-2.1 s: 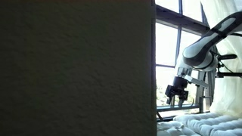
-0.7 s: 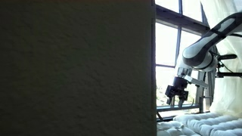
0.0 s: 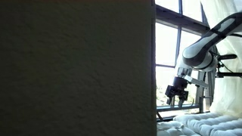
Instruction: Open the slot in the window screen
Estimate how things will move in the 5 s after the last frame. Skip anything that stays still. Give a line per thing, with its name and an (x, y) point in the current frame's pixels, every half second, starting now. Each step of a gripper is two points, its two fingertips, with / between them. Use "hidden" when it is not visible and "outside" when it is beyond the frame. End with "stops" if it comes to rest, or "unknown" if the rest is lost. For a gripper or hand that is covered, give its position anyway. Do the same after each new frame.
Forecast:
gripper: (179, 106)/(169, 104) (179, 107)/(169, 105) (180, 108)/(170, 106) (174, 106)/(165, 104) (172, 107)/(163, 106) (174, 108)/(164, 107) (176, 111)/(166, 111) (176, 113)/(167, 113) stops

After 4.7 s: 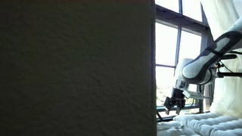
gripper: (177, 113)/(167, 114) (176, 114)/(167, 115) (174, 115)/(165, 117) (174, 116)/(164, 117) (172, 116)/(163, 117) (171, 116)/(161, 117) (171, 116)/(161, 117) (171, 116)/(161, 117) (171, 116)/(161, 117) (171, 117)/(161, 118) (166, 119)/(160, 120)

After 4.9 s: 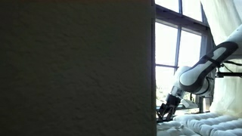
gripper: (167, 119)/(160, 120) (167, 121)/(164, 121) (168, 121)/(165, 122) (168, 121)/(165, 122) (168, 121)/(165, 122) (168, 121)/(165, 122) (168, 121)/(165, 122) (165, 119)/(162, 119) (163, 118)/(159, 119) stops

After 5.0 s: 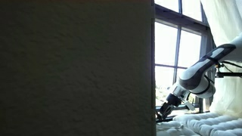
gripper: (163, 118)/(159, 119) (163, 118)/(159, 119) (163, 118)/(159, 119) (162, 119)/(158, 119) (159, 119)/(158, 119) (158, 119)/(158, 119) (159, 120)/(159, 120) (164, 127)/(164, 127) (164, 128)/(164, 128) (163, 125)/(163, 125) (159, 119)/(159, 119)

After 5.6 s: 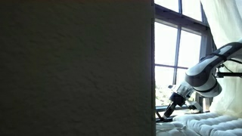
gripper: (162, 121)/(162, 121) (164, 122)/(164, 122) (164, 122)/(164, 122) (164, 122)/(164, 122) (163, 122)/(163, 122) (158, 119)/(158, 119) stops

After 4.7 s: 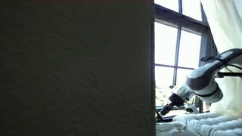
window screen flap: (158, 114) (158, 114) (158, 114) (158, 114) (158, 114) (158, 114) (158, 114) (158, 113) (158, 112) (157, 108) (157, 104)
gripper: (158, 118)/(158, 118) (158, 118)/(158, 118) (158, 119)/(158, 119) (158, 121)/(158, 121) (158, 121)/(158, 121) (158, 121)/(158, 121) (157, 120)/(157, 120) (156, 115)/(156, 115) (157, 116)/(157, 116) (158, 116)/(158, 116) (157, 112)/(157, 112)

